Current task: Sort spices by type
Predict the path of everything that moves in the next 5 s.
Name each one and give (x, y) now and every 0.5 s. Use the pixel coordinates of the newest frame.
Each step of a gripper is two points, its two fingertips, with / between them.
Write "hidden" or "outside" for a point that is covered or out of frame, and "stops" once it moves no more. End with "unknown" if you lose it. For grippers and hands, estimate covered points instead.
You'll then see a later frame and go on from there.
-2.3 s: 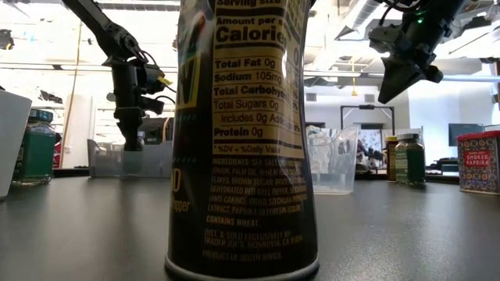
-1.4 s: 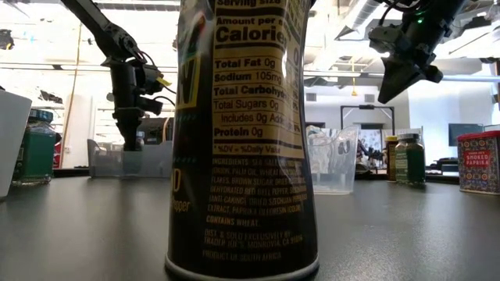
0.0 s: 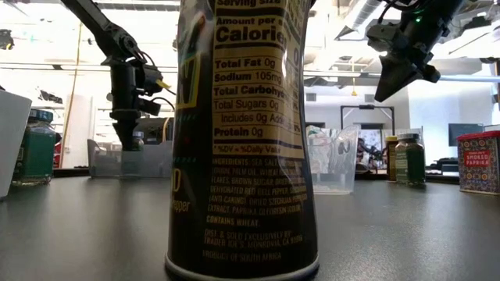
robot's left gripper: (127, 147)/(127, 149) (124, 146)/(123, 149) (121, 129)/(121, 130) (136, 103)/(142, 97) (173, 67)/(181, 56) (174, 73)/(176, 65) stops
robot's right gripper: (376, 101)/(378, 102) (376, 101)/(378, 102) (376, 101)/(378, 102) (377, 101)/(378, 102) (375, 100)/(377, 101) (365, 100)/(370, 102) (364, 99)/(379, 107) (388, 94)/(412, 102) (433, 36)/(469, 51) outside outside

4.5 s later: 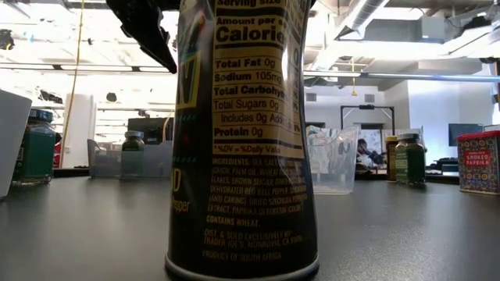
robot's left gripper: (177, 72)/(173, 65) (176, 72)/(173, 65) (176, 72)/(174, 64) (176, 72)/(174, 64) (176, 72)/(174, 64) (176, 72)/(174, 64) (176, 72)/(174, 64) (176, 72)/(174, 64) (169, 75)/(165, 67) stops
robot's right gripper: outside outside outside outside outside outside outside outside outside/(321, 20) (291, 48)/(319, 63) (304, 93)/(332, 98)

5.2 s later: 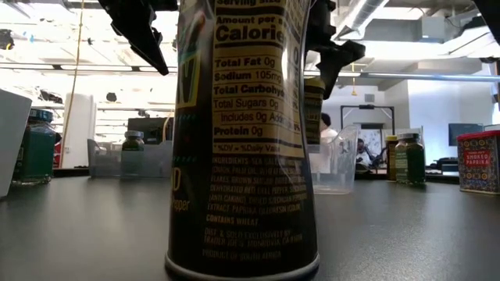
black seasoning bottle with yellow lid: (305, 115) (301, 128) (298, 136) (301, 142) (300, 143) (305, 143) (308, 142) (310, 148) stops
robot's right gripper: (301, 95)/(329, 100) (297, 112)/(325, 115) (297, 118)/(325, 121) (296, 121)/(323, 124) (295, 122)/(323, 124) (297, 122)/(326, 124) (301, 122)/(330, 123) (297, 122)/(332, 123) (291, 114)/(327, 117) (290, 112)/(326, 115) (295, 122)/(330, 123)

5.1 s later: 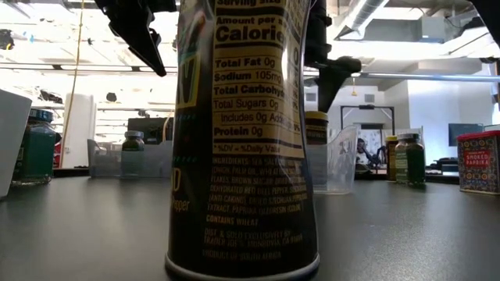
robot's left gripper: (165, 75)/(160, 67) (165, 75)/(160, 67) (165, 75)/(160, 67) (168, 73)/(163, 65) (168, 67)/(165, 54) (206, 28)/(205, 7) (253, 13)/outside (291, 28)/outside (278, 46)/(307, 7) (280, 45)/(305, 8) (287, 9)/outside
robot's right gripper: (290, 121)/(326, 123) (286, 114)/(322, 117) (293, 116)/(328, 116) (299, 63)/(332, 73) (395, 63)/(416, 71) (471, 77)/(474, 97) (460, 58)/(439, 89) (461, 57)/(441, 89) (459, 58)/(442, 90) (461, 61)/(443, 91) (474, 80)/(450, 101)

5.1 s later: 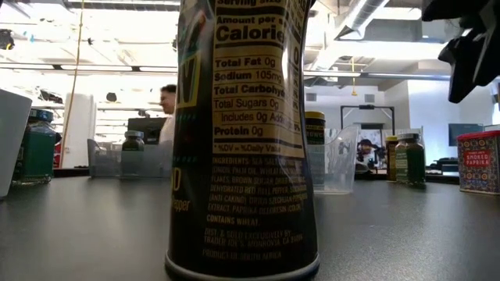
black seasoning bottle with yellow lid: (243, 122) (243, 122) (243, 122) (243, 122) (245, 121) (250, 119) (278, 72) (274, 62) (263, 93) (268, 120) (271, 141)
robot's left gripper: outside outside (275, 24)/outside (253, 71)/outside (223, 85)/(241, 11) (232, 81)/(248, 27) (264, 63)/(289, 24) (261, 35)/(267, 18) (256, 111)/(255, 106) (261, 126)/(261, 121) (268, 125)/(269, 121)
robot's right gripper: (478, 86)/(454, 104) (479, 87)/(455, 104) (479, 87)/(457, 105) (478, 86)/(457, 105) (478, 86)/(457, 104) (478, 86)/(457, 104) (478, 86)/(457, 104) (477, 97)/(458, 112) (456, 98)/(456, 114) (437, 100)/(444, 115) (438, 100)/(444, 115)

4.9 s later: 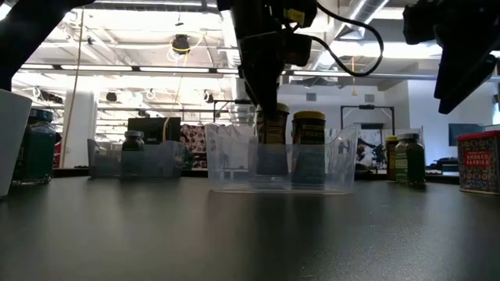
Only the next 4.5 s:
black seasoning bottle with yellow lid: (272, 141) (268, 142) (262, 144) (257, 148) (262, 149) stops
robot's left gripper: (269, 125)/(270, 120) (265, 126)/(268, 121) (263, 126)/(266, 121) (257, 133)/(262, 128) (263, 134)/(268, 130) (261, 134)/(268, 130) (257, 135)/(265, 129) (257, 135)/(266, 128) (257, 136)/(266, 128) (254, 121)/(262, 112)

